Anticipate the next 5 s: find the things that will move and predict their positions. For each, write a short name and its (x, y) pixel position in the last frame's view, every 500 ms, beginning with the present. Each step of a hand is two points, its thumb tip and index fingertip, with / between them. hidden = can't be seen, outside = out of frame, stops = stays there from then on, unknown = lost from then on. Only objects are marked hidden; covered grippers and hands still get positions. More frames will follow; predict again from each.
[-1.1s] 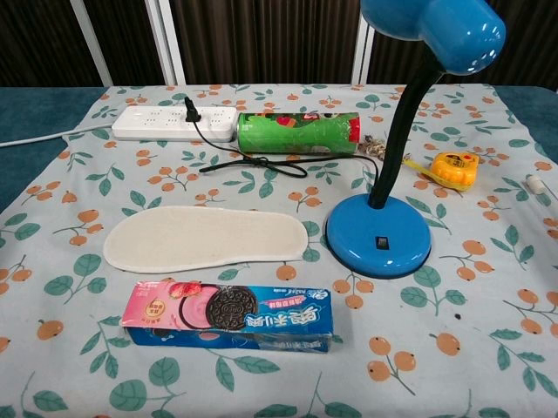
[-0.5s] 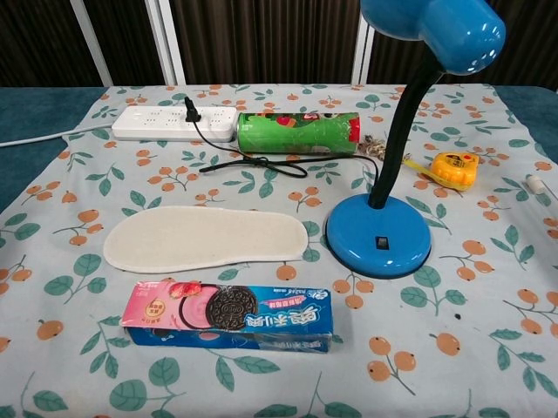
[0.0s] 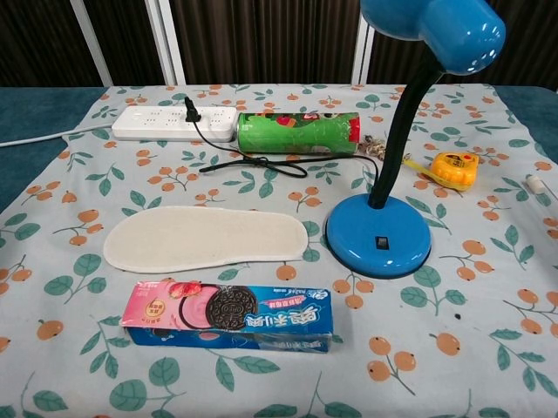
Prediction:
five-fingered robot hand: outside outside (484, 250)/(434, 185) (451, 273)/(402, 209) (430, 291)/(380, 230) (431, 296)/(381, 240) (433, 298)/(380, 243) (431, 301)/(380, 245) (484, 255)/(440, 195) (556, 207)/(518, 143) outside

